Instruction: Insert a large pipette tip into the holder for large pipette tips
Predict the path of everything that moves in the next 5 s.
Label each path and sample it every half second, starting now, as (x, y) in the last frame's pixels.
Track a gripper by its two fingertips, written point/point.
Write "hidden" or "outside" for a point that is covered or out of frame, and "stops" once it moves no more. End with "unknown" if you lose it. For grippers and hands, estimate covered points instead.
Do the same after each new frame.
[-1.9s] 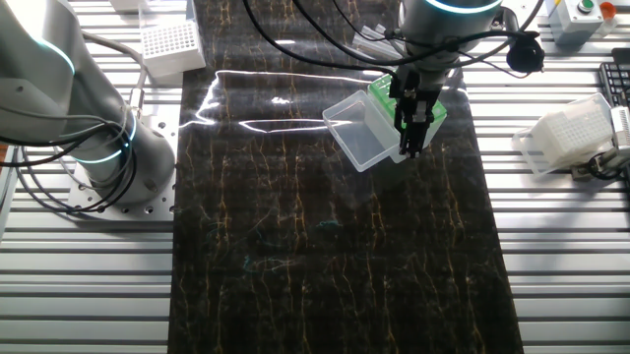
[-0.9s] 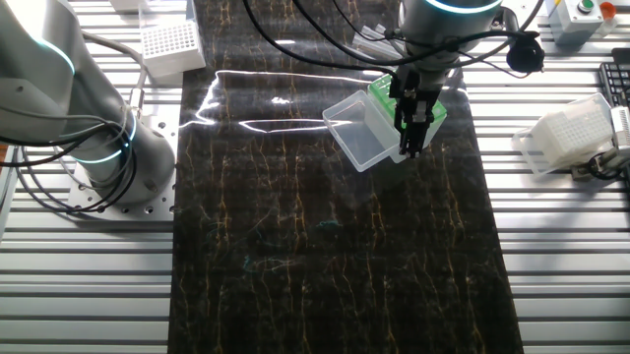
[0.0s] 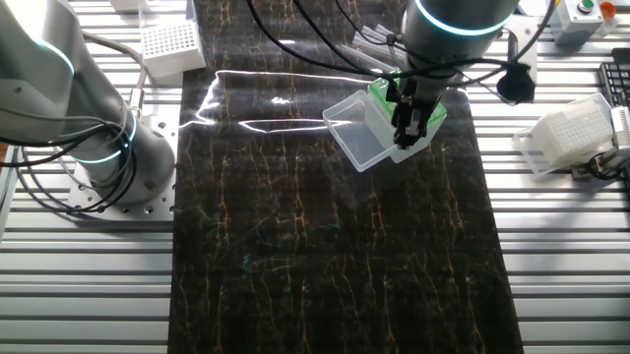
gripper: (403, 116)/(400, 146) (401, 130)/(400, 133) (401, 131)/(401, 131) (401, 131)/(401, 131) (400, 131)/(400, 131) (401, 132)/(401, 132) (400, 132)/(400, 132) (401, 125)/(401, 125) (413, 101)/(413, 101) (424, 91)/(424, 91) (422, 92)/(422, 92)

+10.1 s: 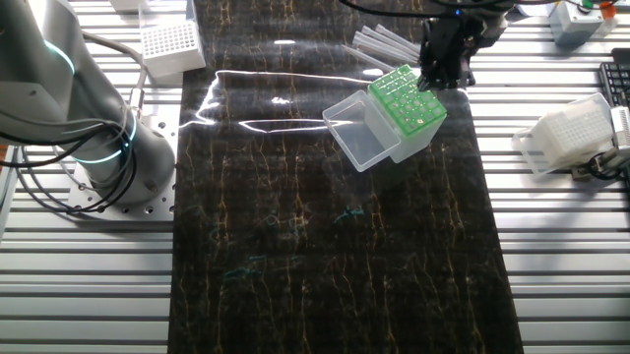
gripper: (422, 91)/(422, 91) (426, 54)/(426, 54) (445, 28)/(445, 28) (458, 22)/(458, 22) (458, 22)/(458, 22) (455, 23)/(455, 23) (458, 22)/(458, 22) (459, 21)/(459, 21) (440, 4)/(440, 4) (417, 0)/(417, 0) (401, 13)/(401, 13)

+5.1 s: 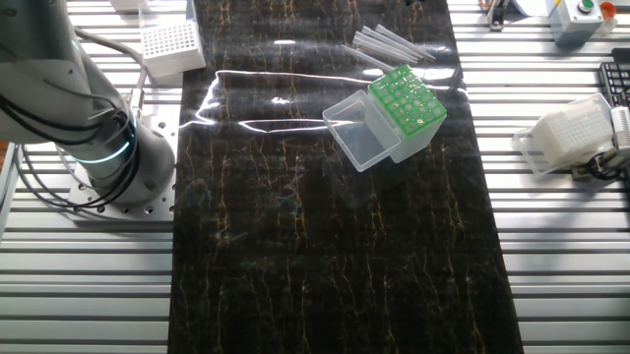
gripper: (402, 15)/(402, 15) (404, 27)/(404, 27) (410, 36)/(410, 36) (410, 45)/(410, 45) (403, 57)/(403, 57) (402, 59)/(402, 59) (399, 50)/(399, 50) (401, 44)/(401, 44) (402, 49)/(402, 49) (392, 56)/(392, 56) (390, 61)/(390, 61)

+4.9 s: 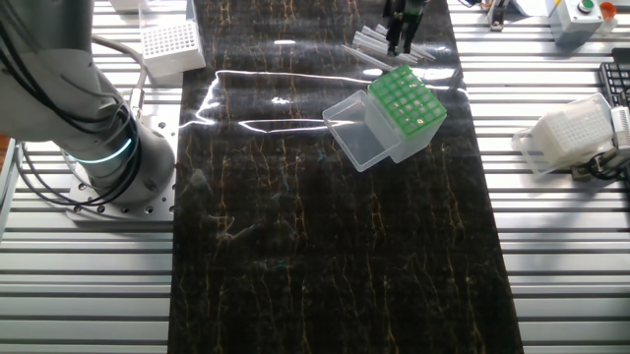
large translucent pipette tip: (372, 59) (372, 59) (372, 59) (372, 60) (372, 60) (372, 60) (376, 57) (386, 51) (396, 44) (410, 38) (424, 31)
gripper: (391, 61)/(391, 61) (386, 67)/(386, 67) (387, 67)/(387, 67) (387, 64)/(386, 71) (388, 64)/(386, 71) (387, 66)/(385, 73) (385, 67)/(384, 72) (390, 60)/(390, 63) (400, 45)/(400, 48) (414, 44)/(414, 47) (431, 33)/(432, 36)

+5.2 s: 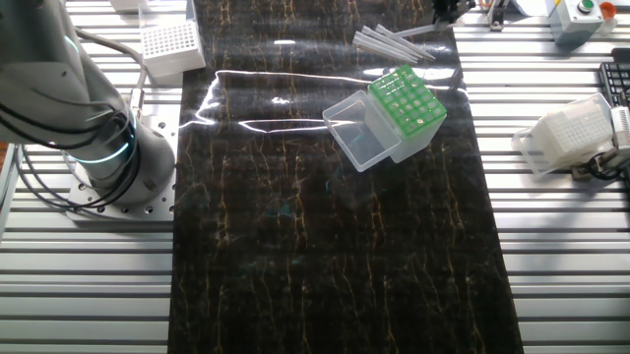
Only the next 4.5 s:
large translucent pipette tip: (428, 29) (438, 26) (445, 28) (450, 29) (450, 35) (450, 44) (453, 50) (454, 55) (453, 57) (452, 62)
gripper: (436, 30)/(437, 33) (448, 25)/(449, 27) (450, 27)/(452, 30) (456, 23)/(459, 26) (459, 32)/(461, 35) (458, 40)/(460, 43) (459, 48)/(461, 50) (460, 51)/(461, 54) (459, 53)/(461, 56) (458, 58)/(460, 60)

